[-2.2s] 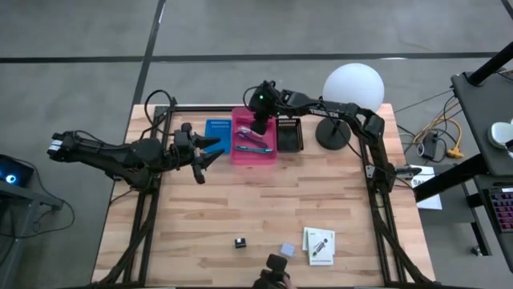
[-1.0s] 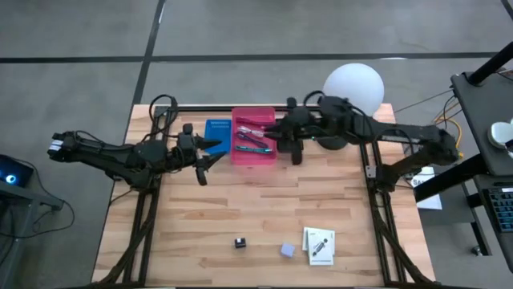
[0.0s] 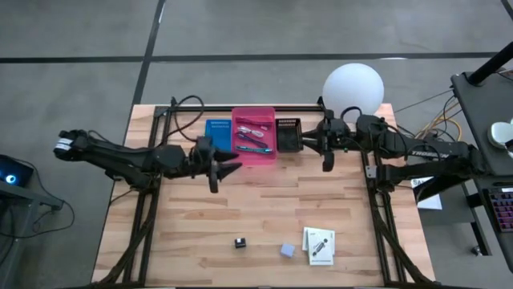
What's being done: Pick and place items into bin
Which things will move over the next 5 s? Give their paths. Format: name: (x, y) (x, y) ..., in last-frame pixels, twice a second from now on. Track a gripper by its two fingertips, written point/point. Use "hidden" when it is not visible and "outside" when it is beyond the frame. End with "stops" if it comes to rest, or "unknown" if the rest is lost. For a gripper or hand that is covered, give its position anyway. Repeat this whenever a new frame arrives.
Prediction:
robot's left gripper: (239, 155)/(241, 162) (254, 182)/(255, 189) (251, 202)/(254, 209) (255, 224)/(259, 231) (243, 238)/(248, 245) (244, 230)/(247, 239) (242, 240)/(244, 249) (240, 242)/(242, 251) (239, 237)/(242, 252) (239, 237)/(242, 251) (244, 236)/(247, 250)
robot's right gripper: (299, 140)/(299, 135) (299, 143)/(299, 139) (300, 148)/(301, 144) (304, 153)/(304, 150) stops

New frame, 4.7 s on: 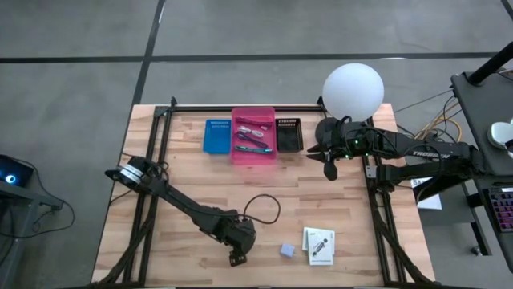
robot's left gripper: (241, 237)/(244, 251) (243, 236)/(247, 249) (244, 233)/(247, 247) (243, 232)/(247, 246) (241, 237)/(244, 249) (243, 236)/(244, 243) (260, 189)/(263, 195) (233, 130)/(238, 133) (219, 129)/(224, 131) (217, 130)/(224, 134) (223, 130)/(232, 136)
robot's right gripper: (306, 156)/(306, 152) (306, 156)/(306, 153) (306, 156)/(306, 153) (306, 155)/(306, 153) (306, 156)/(306, 152) (306, 156)/(306, 152) (306, 155)/(306, 153) (307, 146)/(308, 144) stops

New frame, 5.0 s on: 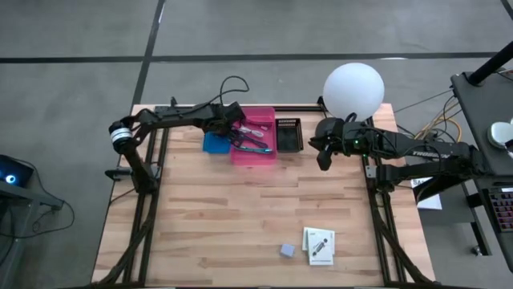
robot's left gripper: (223, 130)/(232, 136) (279, 153)/(281, 164) (281, 169)/(284, 178) (269, 170)/(269, 170) (245, 167)/(245, 168) (232, 168)/(232, 169) (226, 168)/(226, 168) (223, 167)/(223, 167) (224, 170)/(224, 171) stops
robot's right gripper: (308, 142)/(309, 140) (309, 143)/(310, 141) (308, 144)/(309, 142) (304, 166)/(304, 160) (300, 195)/(299, 184) (283, 219)/(282, 208) (271, 235)/(271, 223) (281, 245)/(280, 233) (285, 259)/(285, 244) stops

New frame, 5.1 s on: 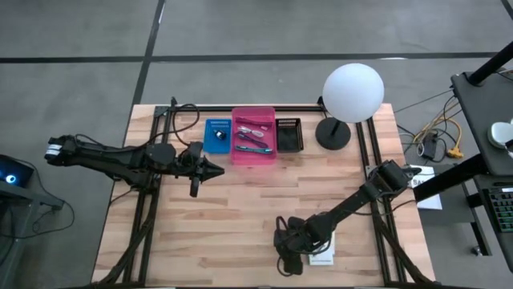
lavender block: hidden hidden hidden hidden hidden (237, 178) (239, 171) (243, 168) (244, 165) stops
robot's left gripper: (224, 171)/(224, 171) (224, 171)/(224, 171) (224, 171)/(224, 171) (224, 171)/(224, 171) (221, 169)/(221, 170) (216, 169)/(216, 170) (221, 169)/(220, 174) (231, 162)/(233, 167) (239, 162)/(241, 167) (241, 157)/(245, 161) (242, 159)/(244, 160)
robot's right gripper: (285, 257)/(286, 245) (285, 254)/(286, 244) (287, 254)/(286, 242) (286, 249)/(285, 239) (261, 214)/(263, 204) (233, 185)/(235, 175) (234, 171)/(236, 160) (241, 174)/(241, 163) (242, 169)/(242, 159) stops

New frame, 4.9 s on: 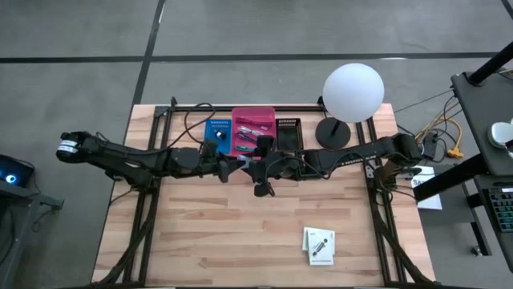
lavender block: (244, 161) (244, 162) (236, 151) (219, 134) (208, 128) hidden hidden (223, 142) stops
robot's left gripper: (242, 158)/(244, 160) (242, 160)/(244, 162) (236, 150)/(238, 152) (211, 131)/(215, 132) (209, 132)/(213, 133) (209, 137)/(217, 139) (215, 132)/(226, 136) (220, 130)/(221, 138) (224, 139)/(227, 146) (224, 139)/(226, 147) (225, 143)/(226, 150)
robot's right gripper: (242, 168)/(243, 158) (242, 166)/(245, 151) (247, 163)/(251, 146) (268, 164)/(274, 151) (269, 164)/(275, 151) (270, 164)/(275, 151) (273, 164)/(278, 151) (277, 192)/(278, 179) (314, 253)/(307, 239) (321, 283)/(317, 263) (320, 278)/(319, 262)

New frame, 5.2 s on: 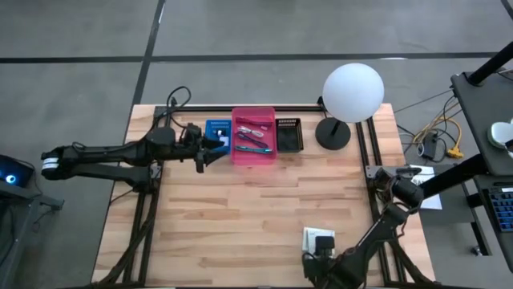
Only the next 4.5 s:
white paper booklet: (320, 246) (320, 244) (322, 241) (323, 238) (324, 238) (326, 236) (326, 235) stops
robot's right gripper: (317, 273)/(316, 258) (316, 271)/(315, 256) (317, 263)/(317, 249) (312, 263)/(314, 249) (313, 258)/(315, 245) (312, 257)/(314, 245) (311, 257)/(313, 245) (313, 255)/(314, 251) (317, 257)/(318, 253) (313, 254)/(313, 251)

